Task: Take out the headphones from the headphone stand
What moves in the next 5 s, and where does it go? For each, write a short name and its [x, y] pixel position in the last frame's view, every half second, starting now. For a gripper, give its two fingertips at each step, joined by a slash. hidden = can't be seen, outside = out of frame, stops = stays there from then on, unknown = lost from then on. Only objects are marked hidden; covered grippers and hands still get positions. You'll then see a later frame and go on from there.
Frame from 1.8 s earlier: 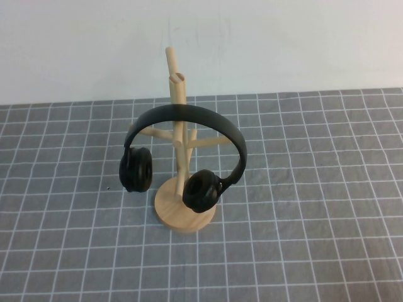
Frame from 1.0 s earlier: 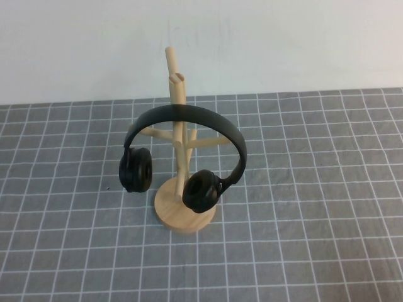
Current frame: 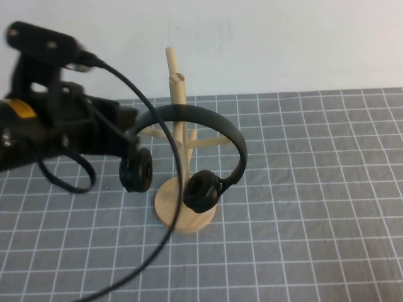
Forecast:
black headphones: [183, 158] [183, 158] [183, 158] [186, 164] [177, 137] [135, 102] [74, 88] [25, 95] [33, 127] [47, 169] [69, 180]
black robot gripper: [137, 113]/[137, 143] [147, 113]/[150, 138] [156, 113]/[162, 132] [157, 108]/[162, 118] [134, 70]/[142, 78] outside outside outside outside [5, 153]/[9, 164] [26, 161]/[33, 170]

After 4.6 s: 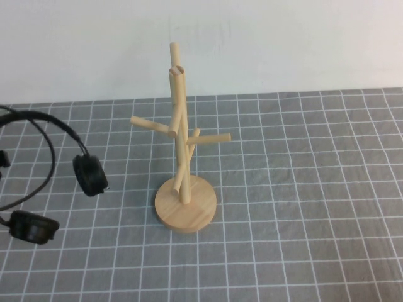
black headphones: [49, 177] [74, 181] [85, 177] [103, 180] [97, 199] [69, 205] [67, 210] stops
black robot gripper: [5, 153]/[9, 164] [31, 163]/[39, 172] [45, 163]/[52, 171] [64, 164]/[71, 172] [60, 176]/[67, 185] [40, 174]/[45, 186] outside outside outside outside outside

